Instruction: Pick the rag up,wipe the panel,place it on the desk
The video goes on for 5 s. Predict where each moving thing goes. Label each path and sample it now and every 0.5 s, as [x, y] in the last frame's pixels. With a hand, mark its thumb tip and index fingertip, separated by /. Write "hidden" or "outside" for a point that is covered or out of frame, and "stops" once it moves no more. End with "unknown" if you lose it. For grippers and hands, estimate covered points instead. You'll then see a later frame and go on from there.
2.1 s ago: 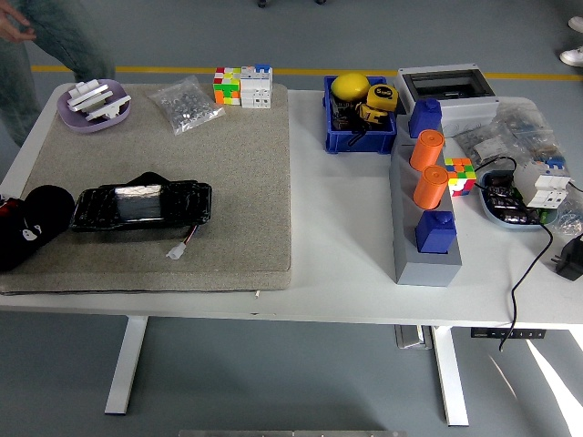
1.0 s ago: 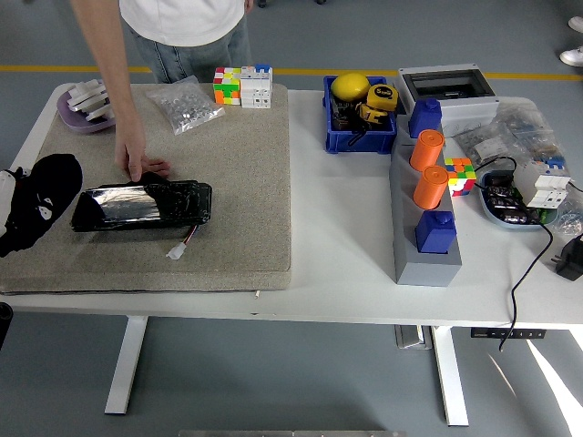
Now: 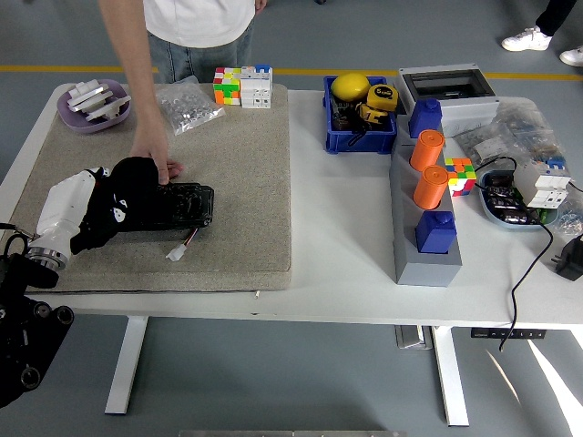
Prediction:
black rag: [117, 202] [163, 207] [181, 212] [167, 209] [134, 204] [102, 202] [74, 204] [59, 205] [104, 204] [156, 207] [187, 212]
left robot hand: [124, 204]/[118, 175] [170, 212]/[167, 181] [191, 217]/[189, 186] [174, 214]/[171, 183] [139, 208]/[135, 178] [104, 204]/[96, 175] [77, 206]/[67, 178] [67, 208]/[54, 180] [105, 207]/[99, 178] [161, 211]/[159, 180] [197, 216]/[196, 186]
human hand on the right: [257, 9]/[258, 14] [257, 13]/[259, 19] [256, 16]/[258, 23] [255, 16]/[257, 24] [255, 15]/[257, 23] [256, 16]/[258, 23] [257, 18]/[259, 25] [259, 20]/[261, 26] outside outside outside

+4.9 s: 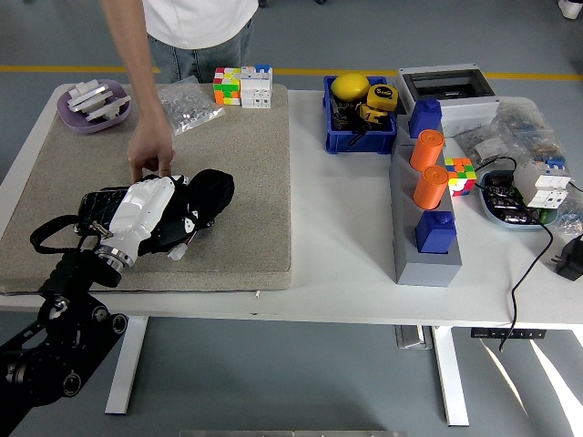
black rag: [186, 211] [177, 211] [141, 205] [104, 202] [86, 203] [86, 204] [113, 202] [156, 204] [182, 209] [164, 206] [117, 204]
left robot hand: [196, 216]/[195, 185] [185, 215]/[184, 185] [146, 208]/[143, 178] [106, 204]/[100, 176] [87, 205]/[78, 178] [87, 206]/[78, 178] [117, 204]/[112, 176] [162, 207]/[161, 177] [191, 213]/[191, 183] [171, 210]/[169, 180] [119, 208]/[114, 179]

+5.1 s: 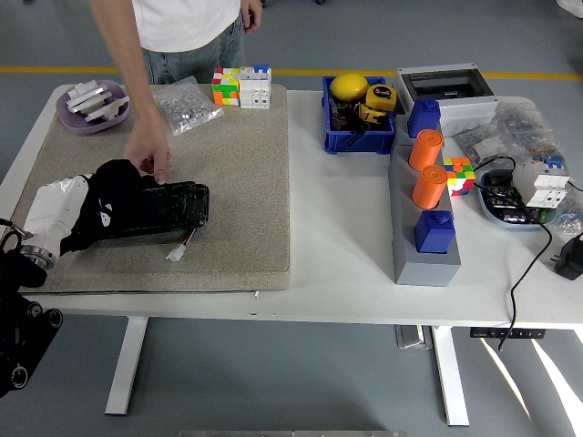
black rag: [107, 204] [60, 206] [28, 208] [36, 225] stops
left robot hand: [108, 208]/[102, 178] [64, 208]/[53, 180] [34, 210]/[18, 182] [46, 225]/[32, 196] [56, 227]/[37, 185] [47, 219]/[26, 178] [26, 206]/[6, 173] [15, 189]/[0, 169] [11, 185]/[0, 168] [8, 178]/[0, 163] [19, 176]/[5, 160]
human hand on the left: [160, 183]/[135, 182] [162, 181]/[136, 181] [150, 136]/[134, 155] outside outside outside outside outside outside outside outside
human hand on the right: [247, 26]/[252, 32] [248, 26]/[253, 32] [254, 20]/[260, 26] [241, 46]/[254, 56] outside outside outside outside outside outside outside

